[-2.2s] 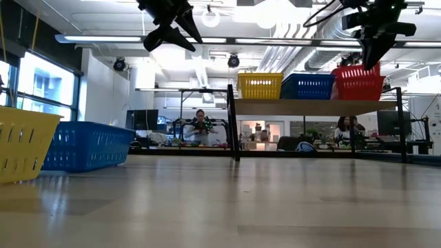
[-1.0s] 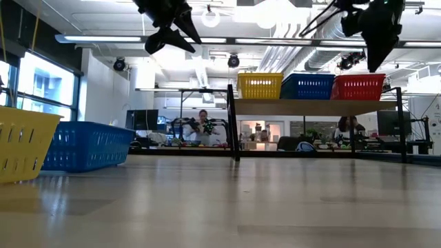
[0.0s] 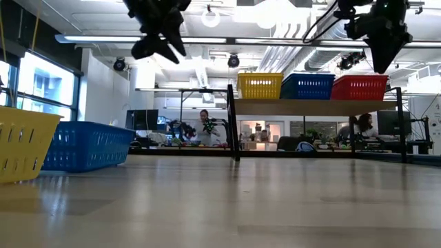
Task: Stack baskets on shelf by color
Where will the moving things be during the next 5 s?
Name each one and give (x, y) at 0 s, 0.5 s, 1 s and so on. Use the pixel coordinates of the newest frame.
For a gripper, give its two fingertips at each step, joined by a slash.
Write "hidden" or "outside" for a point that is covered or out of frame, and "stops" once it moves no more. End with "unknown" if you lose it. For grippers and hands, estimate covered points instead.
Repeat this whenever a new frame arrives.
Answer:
blue plastic basket: (84, 146) (84, 146) (84, 146) (84, 146) (84, 146) (87, 143) (113, 118) (156, 84) (181, 79) (198, 74) (210, 70)
robot's left gripper: (179, 63)/(184, 57) (141, 73)/(147, 69) (100, 85)/(107, 83) (52, 97)/(60, 96) (40, 130)/(50, 128) (48, 147)/(53, 146) (99, 129)/(99, 129) (144, 85)/(144, 85) (173, 83)/(173, 83) (177, 86)/(177, 86) (189, 81)/(189, 81)
robot's right gripper: (377, 72)/(380, 73) (341, 51)/(343, 55) (327, 31)/(329, 37) (313, 15)/(314, 23) (302, 27)/(303, 34) (293, 15)/(293, 24) (283, 1)/(280, 10) outside outside (213, 38)/(209, 40) (214, 61)/(212, 63)

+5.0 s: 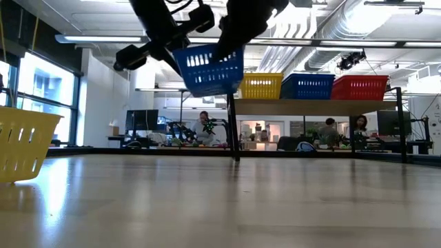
blue plastic basket: (210, 70) (214, 70) (224, 68) (254, 55) (284, 30) (308, 8) (310, 13) (304, 42) (304, 61) (303, 72) (306, 75)
robot's left gripper: (189, 81)/(189, 81) (188, 80)/(190, 79) (183, 80)/(193, 71) (186, 79)/(194, 70) (194, 77)/(201, 69) (195, 70)/(201, 62) (194, 72)/(200, 65) stops
robot's right gripper: (214, 61)/(212, 63) (218, 64)/(218, 64) (226, 56)/(226, 56) (254, 48)/(254, 48) (289, 18)/(289, 18) (308, 3)/(308, 3) (315, 2)/(315, 2) (312, 40)/(312, 40) (311, 57)/(311, 57) (309, 68)/(309, 68) (310, 71)/(310, 71)

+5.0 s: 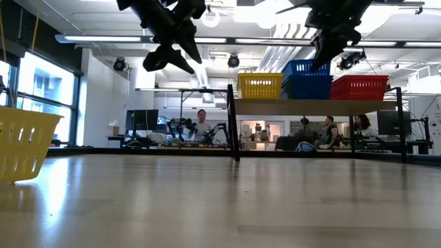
blue plastic basket: (306, 75) (307, 75) (307, 75) (307, 85) stops
yellow plastic basket: (21, 144) (21, 144) (21, 144) (21, 144) (21, 144) (21, 144) (21, 144) (21, 144) (36, 132) (73, 102) (110, 72)
robot's left gripper: (193, 73)/(200, 65) (194, 70)/(200, 62) (178, 58)/(183, 49) (171, 58)/(176, 49) (149, 63)/(153, 55) (86, 69)/(88, 59) outside outside outside outside (67, 80)/(68, 80)
robot's right gripper: (310, 71)/(310, 71) (311, 55)/(310, 56) (317, 47)/(316, 49) (319, 66)/(318, 67) (315, 53)/(315, 54) (304, 27)/(304, 32) (304, 4)/(305, 12) outside/(310, 0) outside/(309, 6) outside/(321, 3) (329, 5)/(326, 13)

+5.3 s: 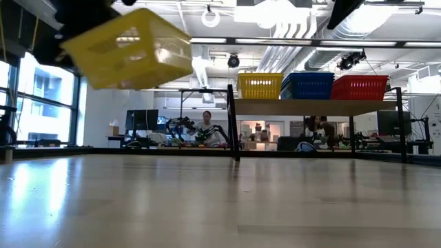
yellow plastic basket: (132, 54) (165, 37) (195, 26) (217, 34) (238, 37) (250, 45) (255, 55) (254, 63) (257, 78) (258, 77) (258, 83)
robot's left gripper: (120, 70)/(120, 70) (166, 49)/(166, 49) (179, 32)/(179, 32) (202, 37)/(202, 37) (222, 46)/(222, 46) (236, 58)/(236, 58) (235, 65)/(235, 65) (235, 67)/(235, 67) (236, 75)/(239, 72) (239, 72)/(245, 67) (230, 79)/(236, 73)
robot's right gripper: (332, 22)/(330, 27) (325, 36)/(325, 38) (316, 38)/(317, 39) (317, 45)/(319, 45) (317, 48)/(319, 47) (315, 48)/(318, 47) (314, 48)/(318, 47) (314, 48)/(318, 48) (314, 48)/(318, 48) (317, 49)/(320, 49) (319, 50)/(323, 49)

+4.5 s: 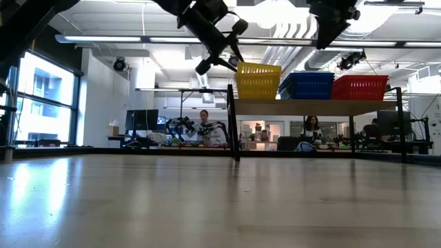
robot's left gripper: (239, 72)/(245, 67) (230, 79)/(236, 73) (230, 79)/(237, 74) (233, 78)/(239, 73) (231, 69)/(237, 64) (221, 35)/(225, 29) (214, 16)/(217, 8) (216, 12)/(218, 4) stops
robot's right gripper: (317, 49)/(320, 49) (319, 50)/(323, 49) (318, 50)/(322, 50) (318, 50)/(322, 50) (317, 49)/(320, 51) (341, 23)/(345, 30) outside outside outside outside outside

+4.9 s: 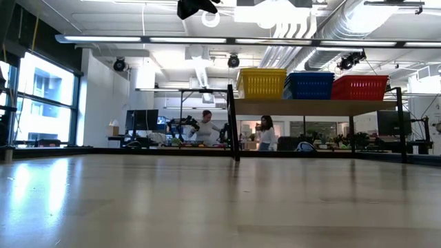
red plastic basket: hidden hidden (417, 55) (372, 25) (353, 26) (347, 30) (348, 45) (348, 63) stops
robot's left gripper: (216, 12)/(218, 4) (216, 12)/(218, 4) (216, 13)/(219, 5) (209, 20)/(212, 13) (207, 24)/(210, 17) stops
robot's right gripper: outside outside outside outside (354, 14)/(354, 14) (351, 28)/(351, 28) (360, 45)/(360, 45) (360, 63)/(360, 63) (361, 62)/(361, 62) (360, 57)/(360, 57) (371, 68)/(371, 68)

